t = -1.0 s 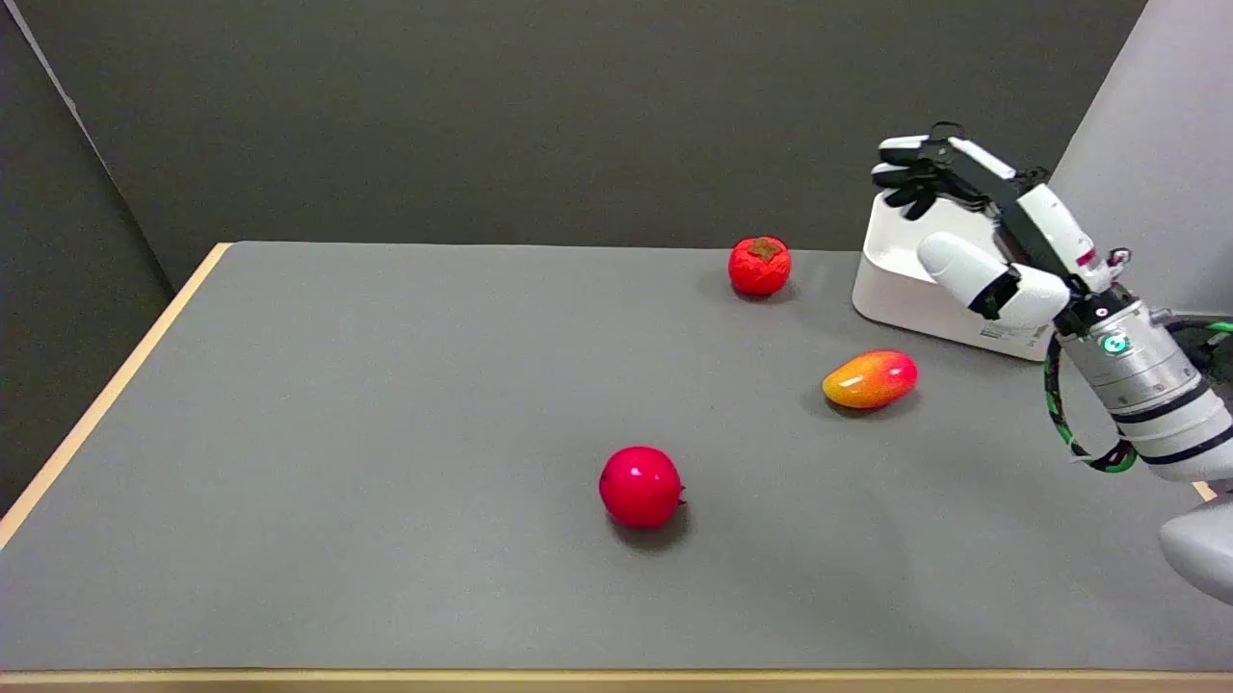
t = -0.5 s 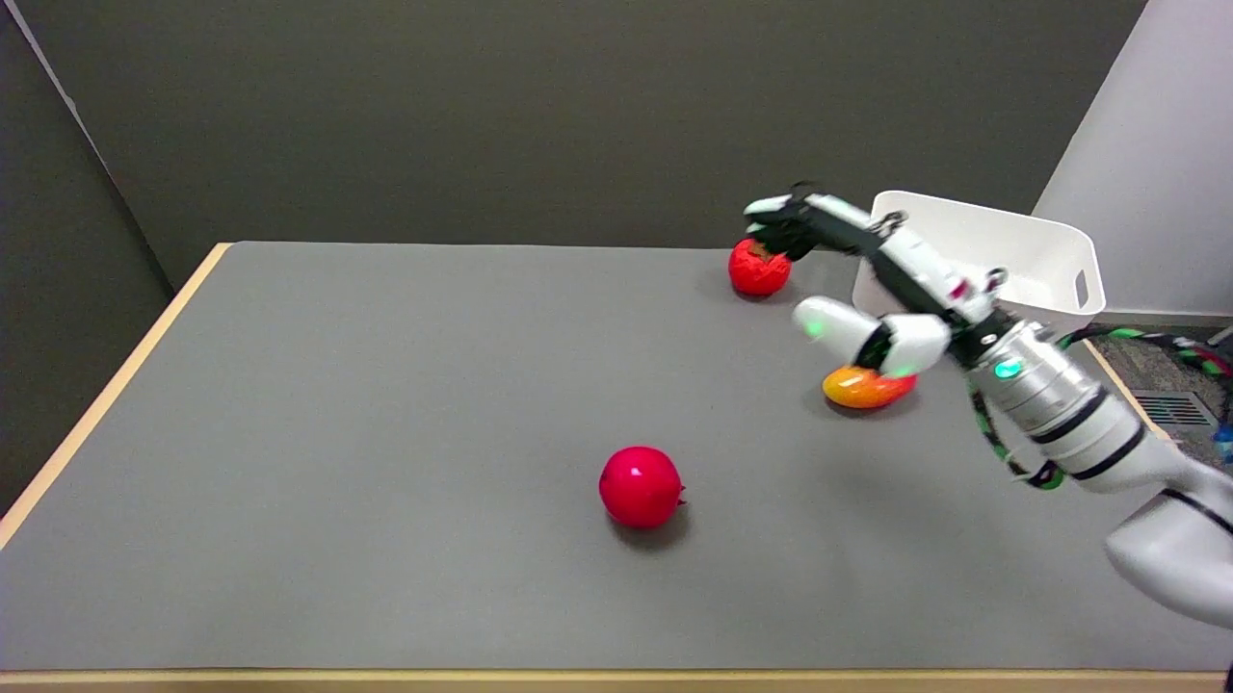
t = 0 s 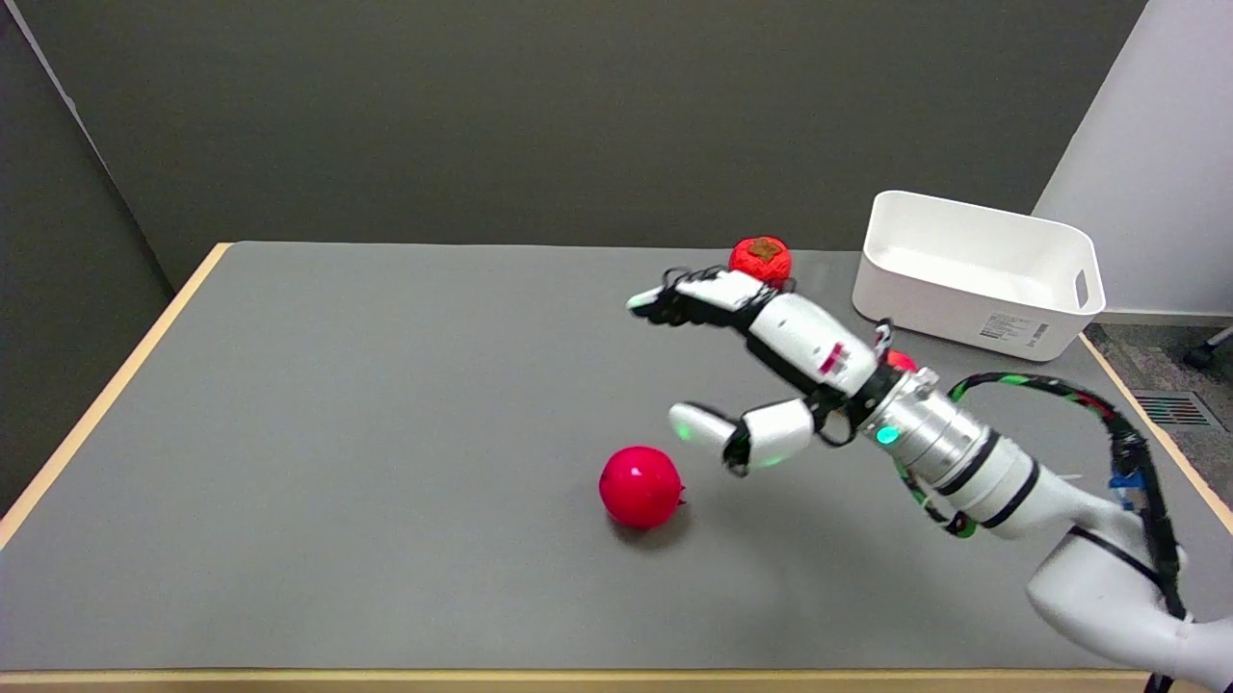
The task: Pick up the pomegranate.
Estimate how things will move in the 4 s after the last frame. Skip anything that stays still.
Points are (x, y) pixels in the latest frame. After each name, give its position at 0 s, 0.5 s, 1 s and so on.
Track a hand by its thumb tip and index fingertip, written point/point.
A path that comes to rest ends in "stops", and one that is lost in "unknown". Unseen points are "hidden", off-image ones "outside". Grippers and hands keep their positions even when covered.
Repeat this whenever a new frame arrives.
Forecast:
white five-fingered robot hand: (674, 416)/(630, 306) (615, 487)/(566, 370) (605, 512)/(555, 407) (607, 533)/(559, 435) (625, 532)/(573, 437) (641, 526)/(590, 447) (649, 531)/(610, 452) (650, 538)/(628, 445) (651, 527)/(632, 435)

